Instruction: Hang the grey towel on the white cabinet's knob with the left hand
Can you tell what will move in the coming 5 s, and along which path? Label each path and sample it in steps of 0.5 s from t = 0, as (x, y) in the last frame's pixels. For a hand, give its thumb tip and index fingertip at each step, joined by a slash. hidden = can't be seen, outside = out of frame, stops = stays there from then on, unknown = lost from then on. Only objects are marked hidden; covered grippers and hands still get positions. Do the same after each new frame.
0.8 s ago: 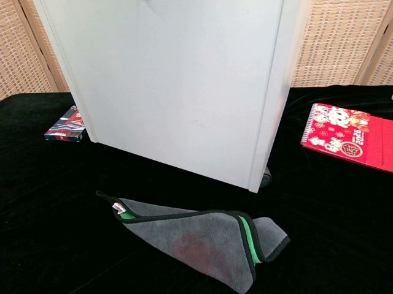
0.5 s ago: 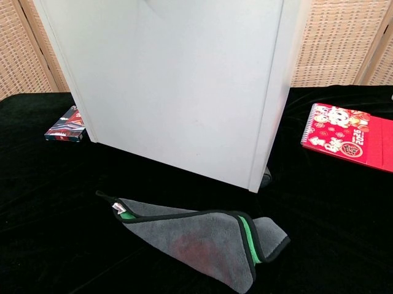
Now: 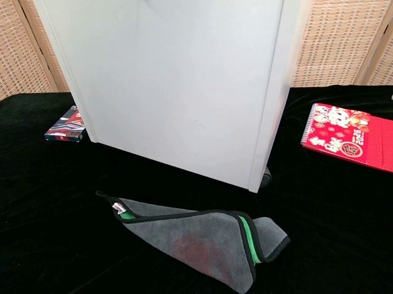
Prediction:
grey towel with green lining: (205, 238) (205, 238) (205, 238) (205, 238) (205, 238) (205, 237) (200, 230) (179, 212) (138, 183) (140, 152) (150, 141)
left robot hand: outside outside (5, 206)/(42, 149) (80, 225)/(111, 187) (106, 225)/(131, 193) (126, 221)/(146, 197) (125, 199)/(134, 184) (112, 159)/(119, 146) (99, 105)/(106, 95) (120, 69)/(131, 57) (135, 58)/(145, 45)

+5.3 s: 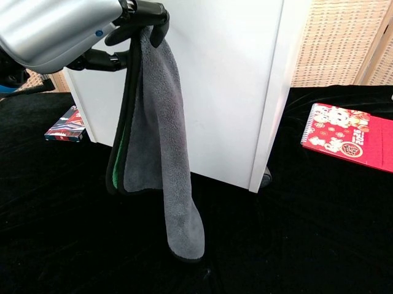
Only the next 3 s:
grey towel with green lining: (155, 140) (166, 137) (171, 149) (168, 146) (160, 155) (154, 153) (154, 150)
left robot hand: (144, 58)/(154, 45) (155, 56)/(166, 42) (158, 66)/(168, 53) (155, 63)/(164, 51) (139, 75)/(148, 63) (110, 88)/(139, 33) outside

